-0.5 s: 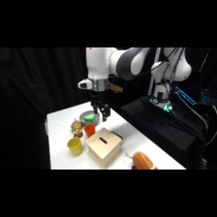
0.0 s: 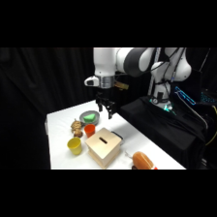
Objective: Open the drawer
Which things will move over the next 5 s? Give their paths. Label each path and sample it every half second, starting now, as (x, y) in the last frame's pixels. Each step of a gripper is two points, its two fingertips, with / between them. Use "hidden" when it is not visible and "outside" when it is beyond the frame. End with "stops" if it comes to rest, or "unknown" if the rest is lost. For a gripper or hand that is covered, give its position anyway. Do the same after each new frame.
wooden drawer with red front and black handle: (105, 146) (105, 146) (105, 146) (105, 146) (105, 146) (105, 146) (105, 146) (105, 146) (108, 143) (112, 140) (111, 140)
gripper: (101, 111)/(110, 118) (106, 113)/(116, 120) (107, 122)/(116, 129) (108, 123)/(117, 130) (109, 125)/(117, 132) (107, 128)/(116, 135) (108, 130)/(116, 137) (109, 132)/(117, 139) (113, 130)/(121, 137) (116, 127)/(123, 133) (115, 125)/(122, 132)

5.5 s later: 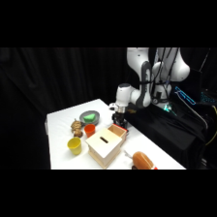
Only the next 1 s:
gripper: (114, 125)/(122, 131) (114, 122)/(121, 128) (114, 116)/(122, 122)

